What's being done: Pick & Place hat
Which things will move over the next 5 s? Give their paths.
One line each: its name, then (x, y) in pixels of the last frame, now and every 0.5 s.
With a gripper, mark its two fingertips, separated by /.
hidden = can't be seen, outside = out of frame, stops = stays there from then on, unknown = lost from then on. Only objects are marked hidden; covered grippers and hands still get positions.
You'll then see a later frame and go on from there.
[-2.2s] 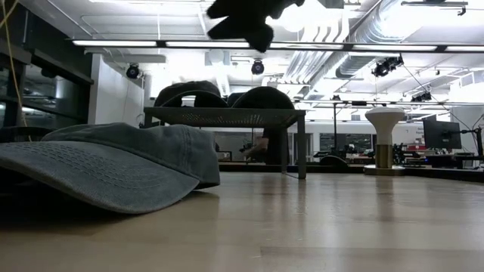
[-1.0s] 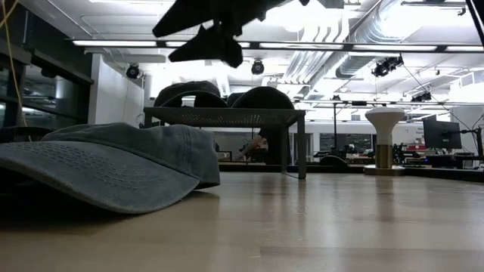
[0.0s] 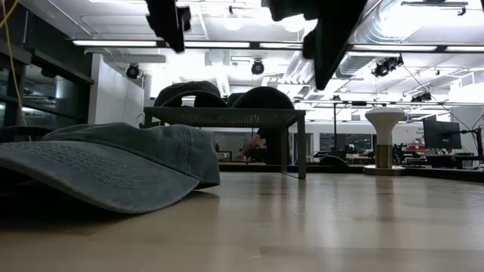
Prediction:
gray baseball cap: (107, 165) (107, 165) (107, 165) (107, 165) (107, 165) (106, 166) (103, 166) (111, 159) (195, 118) (222, 70) (245, 57)
robot's left gripper: (175, 51)/(166, 29) (159, 107)/(135, 90) (159, 137)/(141, 113) (168, 145)/(148, 125) (148, 167)/(127, 150) (147, 162)/(132, 143) (141, 156)/(136, 147) (130, 132)/(130, 131) (184, 33)/(184, 33) outside outside
robot's right gripper: (328, 73)/(322, 92) (403, 45)/(398, 69) (453, 44)/(438, 71) (451, 44)/(436, 71) (450, 43)/(435, 70) (451, 42)/(436, 70) (449, 43)/(435, 70) (450, 43)/(435, 70) (452, 38)/(437, 67) outside/(395, 37) outside

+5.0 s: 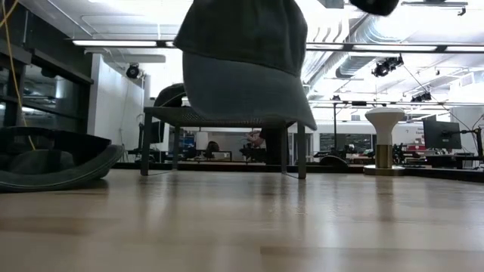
gray baseball cap: (245, 57) (249, 50) (252, 46) (252, 47) (251, 46) (250, 45) (249, 44) (253, 36) (262, 23) (271, 11) (274, 7)

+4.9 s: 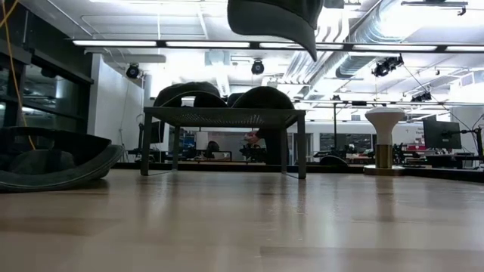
gray baseball cap: (275, 8) (269, 6) (262, 34) (265, 39) (266, 42) (264, 48) (262, 60) (261, 64) (260, 70) (259, 82) (256, 84)
robot's left gripper: outside outside (187, 1)/outside (181, 6)/outside stops
robot's right gripper: outside outside outside (267, 8)/(267, 9) (272, 13)/(272, 14) (269, 17)/(269, 18) (266, 32)/(266, 33) (265, 41)/(265, 41) (261, 47)/(261, 48) (257, 66)/(257, 68) (252, 67)/(253, 69)

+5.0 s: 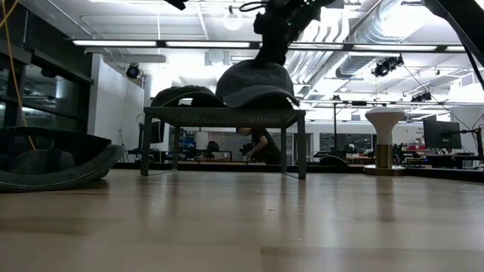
robot's left gripper: (182, 8)/outside (182, 7)/outside (182, 7)/outside (182, 7)/outside (182, 7)/outside (182, 7)/outside (182, 7)/outside (178, 11)/(180, 2) (160, 13)/(161, 5) (126, 35)/(126, 28) (101, 61)/(102, 52)
robot's right gripper: (252, 67)/(253, 69) (252, 67)/(252, 69) (252, 67)/(253, 70) (251, 65)/(253, 71) (252, 59)/(254, 65) (260, 42)/(262, 48) (263, 17)/(265, 25) (258, 2)/(260, 12) outside/(255, 3) (231, 5)/(236, 20) (205, 13)/(214, 33)

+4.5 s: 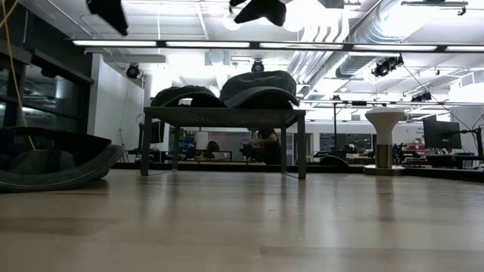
dark green baseball cap: (51, 159) (51, 159) (51, 159) (51, 159) (51, 159) (51, 159) (51, 159) (51, 159) (50, 159) (42, 159) (54, 94)
robot's left gripper: (126, 35)/(126, 28) (101, 61)/(102, 52) (118, 51)/(118, 40) (118, 50)/(117, 39) (117, 49)/(113, 38) (114, 51)/(110, 40) (113, 50)/(108, 39) (113, 50)/(108, 39) (113, 50)/(108, 39) (113, 50)/(109, 40) (117, 43)/(113, 30)
robot's right gripper: (231, 5)/(236, 20) (205, 13)/(214, 33) (196, 35)/(207, 58) (160, 74)/(175, 99) (107, 104)/(129, 127) (114, 111)/(138, 130) (106, 133)/(130, 152) (102, 146)/(127, 164) (98, 152)/(116, 166) (96, 148)/(97, 150) (111, 75)/(112, 76)

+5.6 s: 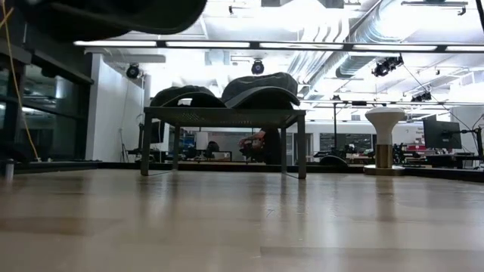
dark green baseball cap: (110, 11) (141, 11) (173, 11) (197, 10) (193, 2) hidden hidden hidden hidden hidden hidden

